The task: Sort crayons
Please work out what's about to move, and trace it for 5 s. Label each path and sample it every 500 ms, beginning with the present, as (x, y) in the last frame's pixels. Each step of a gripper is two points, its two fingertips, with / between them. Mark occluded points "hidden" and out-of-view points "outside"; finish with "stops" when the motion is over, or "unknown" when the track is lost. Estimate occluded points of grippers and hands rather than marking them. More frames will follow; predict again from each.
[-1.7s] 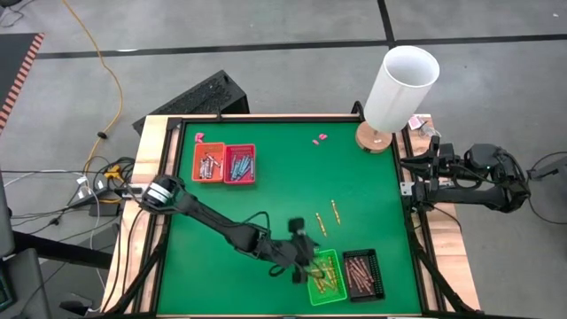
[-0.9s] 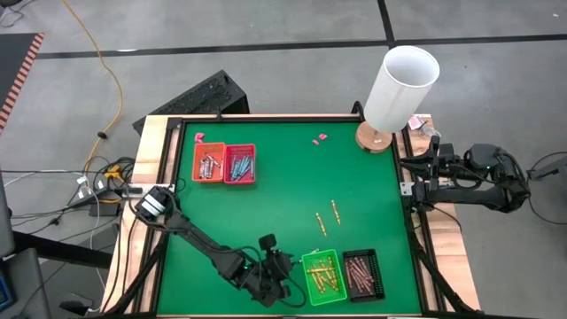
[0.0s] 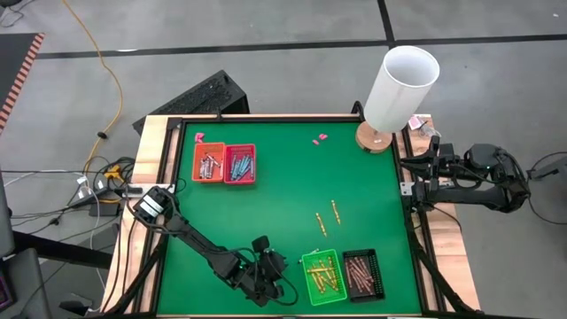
silver crayon: hidden hidden hidden hidden hidden hidden (302, 243) (288, 222) (264, 186) (244, 176) (224, 166)
robot's left gripper: (288, 259)/(289, 264) (289, 260)/(290, 266) (295, 256)/(298, 265) (299, 255)/(301, 265) (300, 255)/(302, 264) (299, 256)/(299, 257) (299, 253)/(300, 254) (288, 233)/(288, 233) (261, 193)/(261, 194) (239, 174)/(239, 174) (213, 164)/(213, 164)

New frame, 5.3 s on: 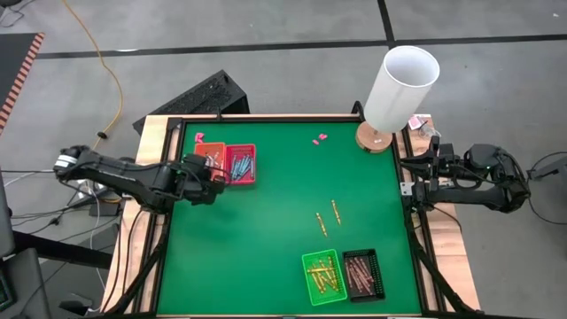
robot's left gripper: (212, 169)/(212, 169) (209, 171)/(211, 172) (227, 170)/(233, 174) (280, 190)/(281, 199) (323, 215)/(322, 225) (335, 220)/(332, 229) (331, 219)/(329, 227) (326, 220)/(322, 227) stops

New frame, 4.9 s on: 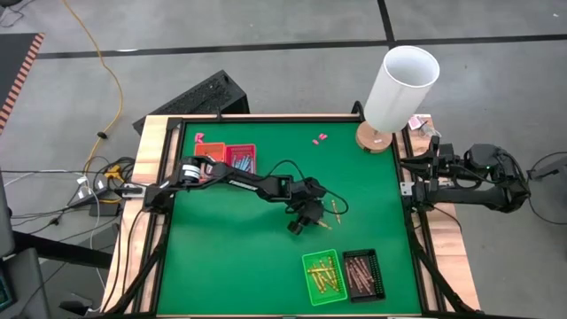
gold crayon: (321, 222) (322, 221) (325, 221) (325, 217) (327, 213) (337, 227) (331, 267) (329, 280) stops
robot's left gripper: (322, 217)/(318, 224) (322, 219)/(319, 225) (317, 220)/(317, 221) (323, 217)/(323, 217) (325, 212)/(325, 212) (335, 224)/(335, 224) (333, 264)/(333, 264) (328, 278)/(328, 279) (329, 278)/(329, 279) (333, 269)/(329, 276) (344, 231)/(344, 239)

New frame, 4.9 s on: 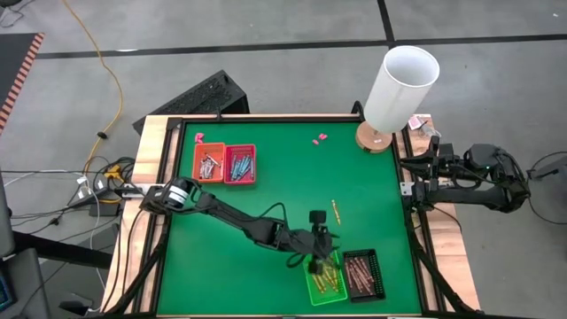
gold crayon: (336, 212) (336, 212) (336, 212) (336, 212) (336, 215) (335, 224) (334, 225) (334, 226) (335, 227) (334, 222) (334, 212)
robot's left gripper: (340, 239)/(339, 247) (347, 205)/(348, 213) (347, 201)/(346, 209) (349, 201)/(348, 208) (335, 205)/(335, 212) (333, 215)/(332, 222) (338, 221)/(336, 228) (334, 222)/(331, 229) (329, 227)/(328, 229) (329, 222)/(329, 222) (334, 210)/(334, 211)

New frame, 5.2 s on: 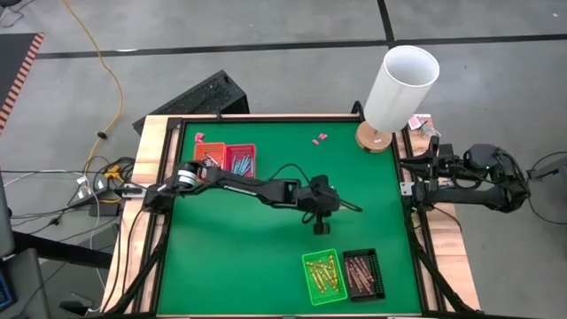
gold crayon: (334, 208) (326, 258) (323, 278) stops
robot's left gripper: (337, 209)/(337, 209) (334, 260)/(334, 261) (328, 276)/(328, 276) (327, 276)/(327, 277) (332, 265)/(329, 270) (335, 254)/(332, 262) (305, 213)/(305, 223) (248, 194)/(249, 204) (223, 195)/(223, 203) (211, 200)/(210, 207) (203, 203)/(200, 210)
robot's right gripper: (400, 165)/(400, 162) (400, 165)/(400, 162) (400, 165)/(400, 161) (400, 165)/(400, 161) (400, 165)/(400, 161) (400, 166)/(400, 163) (401, 165)/(401, 161) (410, 168)/(409, 164) (392, 173)/(390, 169) (387, 177)/(386, 173) (380, 180)/(379, 176)

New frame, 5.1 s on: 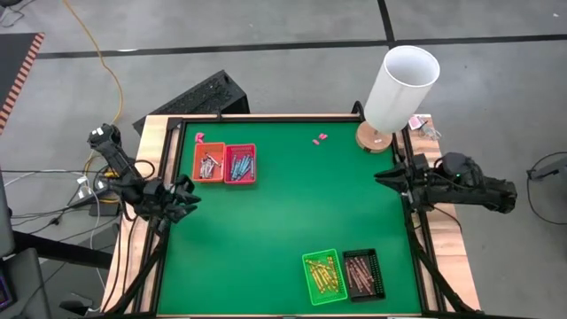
robot's left gripper: (199, 201)/(196, 208) (158, 177)/(152, 183) (146, 209)/(137, 212) (127, 272)/(120, 273) (155, 274)/(148, 277) (172, 266)/(166, 270) (192, 250)/(186, 255) (217, 218)/(214, 225) stops
robot's right gripper: (377, 180)/(376, 176) (382, 172)/(381, 169) (387, 171)/(386, 168) (369, 184)/(367, 180) (356, 195)/(355, 191) stops

